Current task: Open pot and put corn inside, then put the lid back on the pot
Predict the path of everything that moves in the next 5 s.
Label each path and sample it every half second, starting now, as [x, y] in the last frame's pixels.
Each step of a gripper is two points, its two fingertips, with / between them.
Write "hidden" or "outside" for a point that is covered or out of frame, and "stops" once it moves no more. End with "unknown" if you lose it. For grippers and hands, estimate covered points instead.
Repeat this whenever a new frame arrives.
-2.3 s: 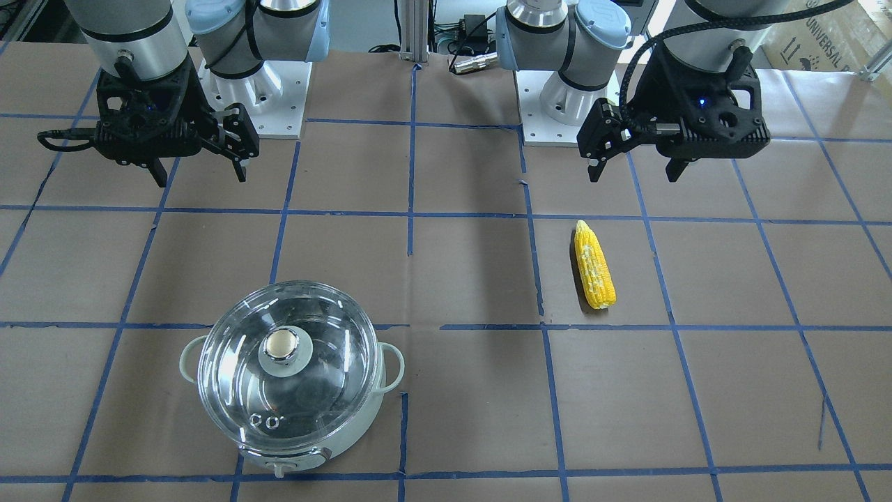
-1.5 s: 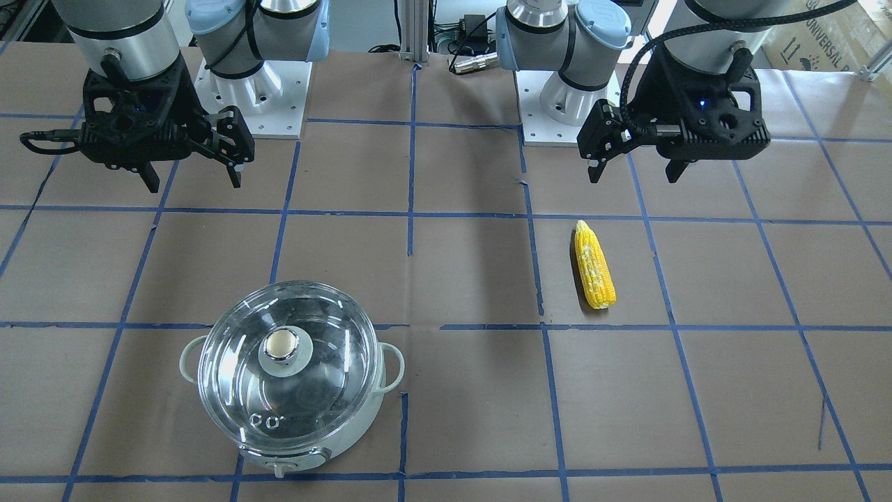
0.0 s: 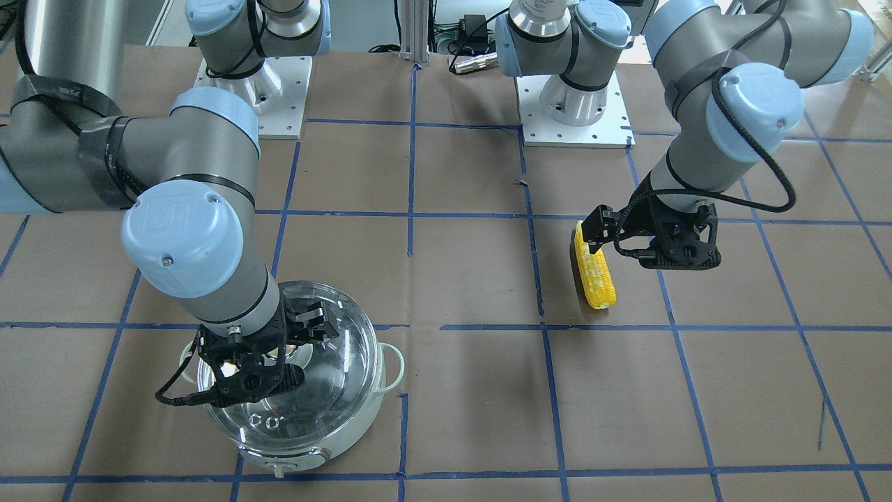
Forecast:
glass pot lid with knob: [288, 365] [288, 365] [272, 337] [246, 290] [213, 236] [187, 192] [186, 183] [185, 174] [181, 174] stops
yellow corn cob: [594, 265] [594, 265] [594, 265] [594, 265] [576, 270] [529, 285] [434, 318] [338, 351] [313, 367] [302, 378] [287, 376]
robot's left gripper: [649, 249]/[593, 248] [639, 253]/[590, 252] [620, 271]/[575, 270] [609, 273]/[579, 272] [598, 278]/[582, 279] [538, 289]/[524, 289] [428, 303]/[413, 301] [348, 345]/[332, 343] [331, 359]/[314, 357] [352, 364]/[299, 356] [415, 357]/[349, 346]
robot's right gripper: [319, 344]/[255, 361] [313, 344]/[268, 355] [301, 333]/[265, 341] [273, 277]/[234, 285] [212, 193]/[171, 198] [202, 171]/[163, 175] [195, 168]/[156, 171] [202, 156]/[164, 159] [198, 154]/[159, 155] stops

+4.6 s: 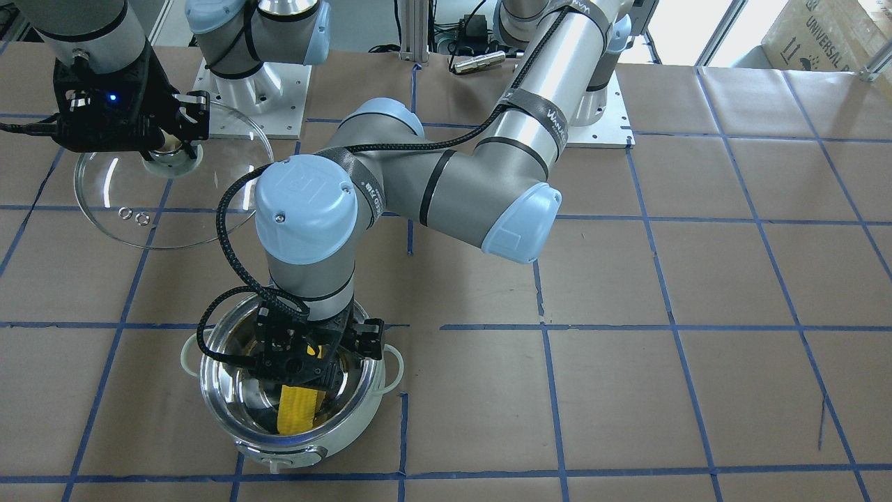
glass pot lid with knob: [174, 176] [176, 177] [207, 237] [243, 304] [263, 333] [277, 345] [288, 355] [288, 357] stops
robot's left gripper: [356, 364]/[298, 355] [428, 354]/[362, 343] [593, 275]/[526, 269] [656, 203]/[590, 205] stops
robot's right gripper: [193, 155]/[154, 156] [193, 159]/[153, 160] [225, 213]/[184, 219] [260, 286]/[220, 295] [283, 322]/[246, 331] [301, 333]/[266, 343] [305, 337]/[270, 347] [306, 337]/[271, 348] [305, 341]/[271, 352] [304, 343]/[269, 354] [311, 341]/[258, 356]

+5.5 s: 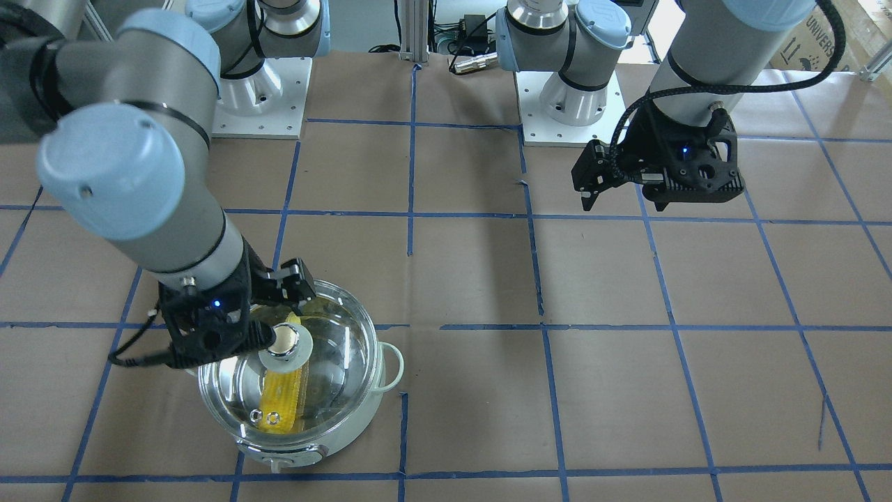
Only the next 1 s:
robot's right gripper: [290, 289]/[225, 306] [245, 186]/[170, 197] [244, 165]/[173, 173]

